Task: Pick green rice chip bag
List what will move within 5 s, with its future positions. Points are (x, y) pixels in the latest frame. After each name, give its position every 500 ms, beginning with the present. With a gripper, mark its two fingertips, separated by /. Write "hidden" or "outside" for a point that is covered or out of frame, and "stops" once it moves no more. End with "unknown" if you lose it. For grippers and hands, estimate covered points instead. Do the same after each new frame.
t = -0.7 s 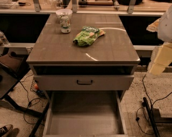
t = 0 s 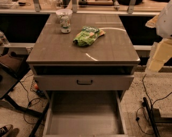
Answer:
gripper with yellow fingers: (148, 73)/(146, 25) (136, 52)/(146, 14) (124, 30)/(146, 4) (116, 27)/(141, 6) (109, 25)/(135, 9) (94, 23)/(126, 12) (77, 23)/(113, 16) (73, 26)/(107, 18) (74, 30)/(105, 23) (76, 35)/(105, 28) (76, 37)/(102, 32)

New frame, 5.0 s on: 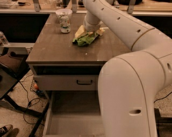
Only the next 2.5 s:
green rice chip bag: (88, 36) (87, 36) (87, 36) (87, 36) (89, 35) (91, 33)
gripper with yellow fingers: (76, 37)/(102, 32) (77, 38)/(98, 33) (77, 39)/(94, 35) (77, 39)/(94, 35) (79, 37)/(94, 33) (80, 36)/(95, 30)

